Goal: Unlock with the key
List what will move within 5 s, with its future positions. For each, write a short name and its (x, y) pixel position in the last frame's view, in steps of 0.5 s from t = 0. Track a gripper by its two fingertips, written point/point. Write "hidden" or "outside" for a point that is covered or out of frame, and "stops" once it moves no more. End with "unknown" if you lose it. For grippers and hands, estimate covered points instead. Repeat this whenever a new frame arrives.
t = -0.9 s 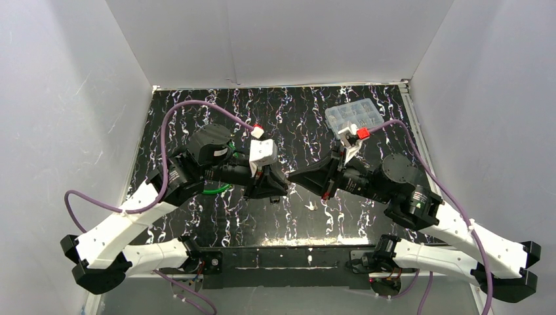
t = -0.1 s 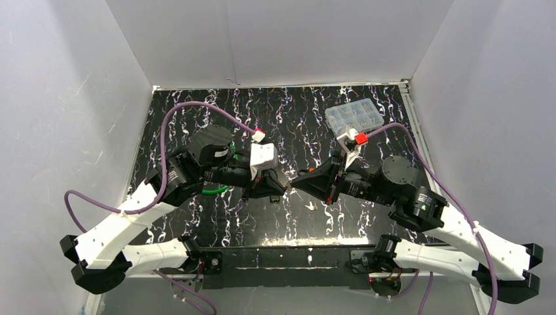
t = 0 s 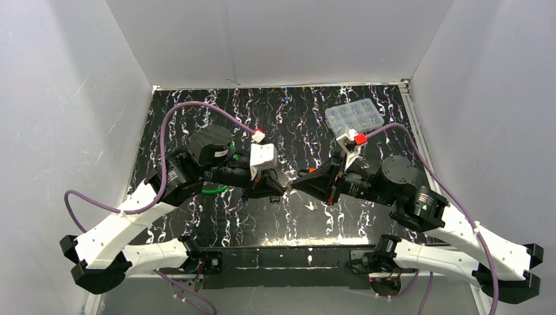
small keys on a ring: (289, 187) (289, 187) (289, 188) (289, 188) (288, 189) (288, 189) (288, 190) (287, 191) (287, 192) (289, 195) (292, 198)
robot's left gripper: (284, 191)/(284, 192) (284, 189)/(284, 195) (284, 192)/(284, 193) (282, 193)/(282, 194) (281, 193)/(281, 194) (282, 191)/(282, 192) (282, 191)/(282, 192) (282, 190)/(282, 191) (282, 190)/(282, 191) (282, 189)/(282, 190) (284, 182)/(281, 206)
robot's right gripper: (293, 182)/(293, 182) (295, 184)/(295, 184) (295, 184)/(295, 184) (292, 185)/(292, 185) (294, 189)/(295, 188) (294, 198)/(300, 185) (289, 193)/(294, 176) (287, 194)/(289, 185) (287, 198)/(289, 191) (289, 191)/(289, 191) (289, 193)/(289, 193)

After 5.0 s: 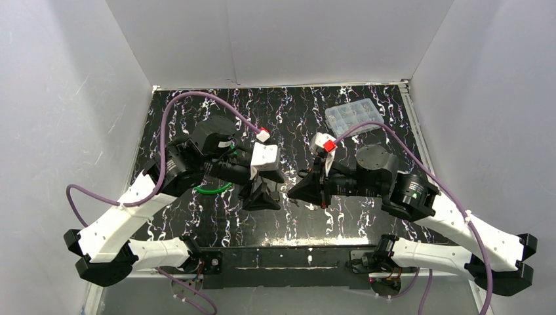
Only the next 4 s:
small keys on a ring: (292, 198) (291, 198) (288, 196) (290, 197) (293, 199) (299, 199) (305, 197) (305, 195) (305, 191)
robot's left gripper: (284, 183)/(281, 206) (285, 190)/(285, 197) (285, 195)/(285, 196) (285, 194)/(285, 196) (285, 193)/(285, 196) (247, 131)/(263, 151) (222, 131)/(241, 139) (210, 138)/(223, 146) (210, 141)/(220, 150)
robot's right gripper: (288, 193)/(288, 193) (287, 193)/(287, 193) (288, 201)/(291, 187) (287, 198)/(289, 190) (287, 193)/(287, 193) (297, 190)/(297, 190) (303, 189)/(303, 189) (304, 186)/(304, 186) (301, 181)/(301, 181)

